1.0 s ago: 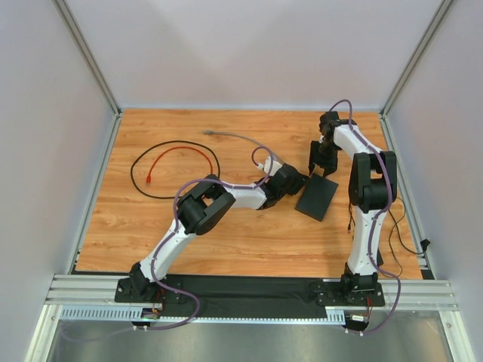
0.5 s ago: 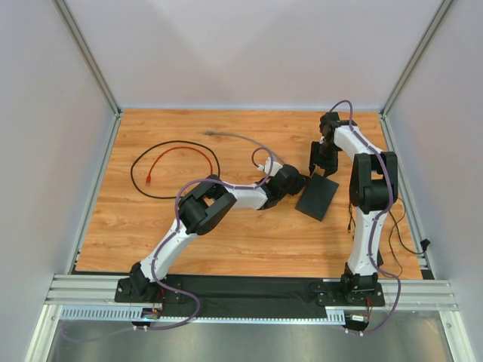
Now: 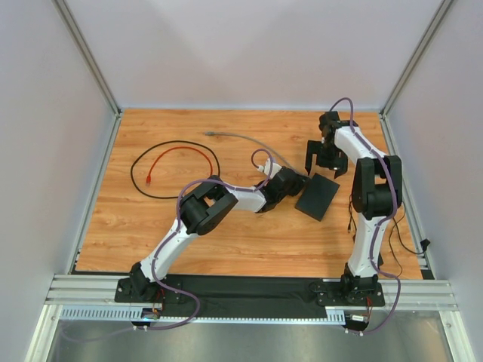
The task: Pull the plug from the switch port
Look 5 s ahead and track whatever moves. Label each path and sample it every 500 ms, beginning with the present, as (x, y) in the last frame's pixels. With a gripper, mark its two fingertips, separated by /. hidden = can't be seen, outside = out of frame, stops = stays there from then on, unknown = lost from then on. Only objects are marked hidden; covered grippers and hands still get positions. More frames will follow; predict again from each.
robot's left gripper: (307, 180)/(308, 179) (307, 179)/(307, 179) (302, 179)/(302, 179) (296, 183)/(300, 179) (295, 184)/(301, 178) (298, 185)/(304, 179) (301, 179)/(306, 174) (299, 180)/(303, 174) (300, 180)/(304, 174) stops
robot's right gripper: (310, 174)/(334, 177) (313, 178)/(337, 181) (315, 186)/(340, 189) (321, 179)/(344, 187) (326, 191)/(343, 204) (318, 169)/(334, 182) (323, 159)/(338, 165) (321, 172)/(333, 175) stops

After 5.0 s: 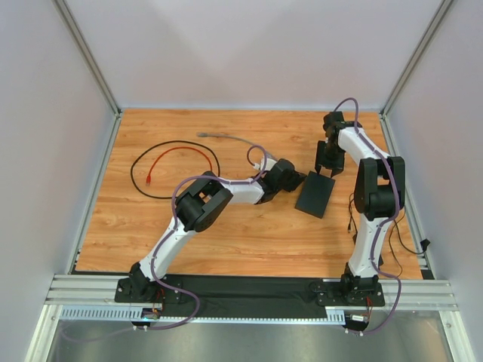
black network switch: (315, 195) (315, 195) (315, 195) (314, 197) (318, 200) (318, 201) (318, 201) (318, 201) (318, 201) (310, 197) (296, 192)
grey ethernet cable: (255, 146) (255, 146) (255, 146) (254, 146) (249, 143) (219, 143) (171, 156) (164, 159) stops
robot's left gripper: (303, 178)/(304, 176) (303, 178)/(303, 177) (302, 178)/(303, 177) (301, 179)/(301, 178) (290, 181)/(291, 180) (247, 181)/(247, 181) (206, 197)/(207, 195) (211, 195)/(222, 184) (236, 194)/(246, 189) (244, 189)/(255, 186) (238, 187)/(249, 183)
robot's right gripper: (319, 174)/(331, 176) (313, 164)/(328, 166) (307, 172)/(321, 173) (308, 176)/(322, 176) (311, 181)/(327, 180) (300, 183)/(325, 188) (294, 188)/(319, 193) (303, 194)/(328, 200) (323, 199)/(343, 214) (311, 171)/(327, 185) (272, 159)/(293, 165)

